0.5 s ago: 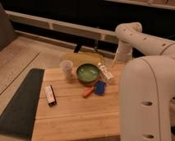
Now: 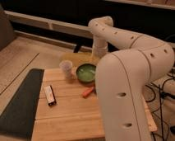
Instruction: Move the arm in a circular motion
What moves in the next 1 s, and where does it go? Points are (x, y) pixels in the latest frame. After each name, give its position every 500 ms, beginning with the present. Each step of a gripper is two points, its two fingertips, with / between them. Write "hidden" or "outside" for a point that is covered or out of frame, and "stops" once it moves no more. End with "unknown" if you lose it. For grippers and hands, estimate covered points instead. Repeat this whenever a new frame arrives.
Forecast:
robot's right gripper: (93, 65)/(108, 67) (76, 67)/(90, 66) (62, 71)/(77, 68)

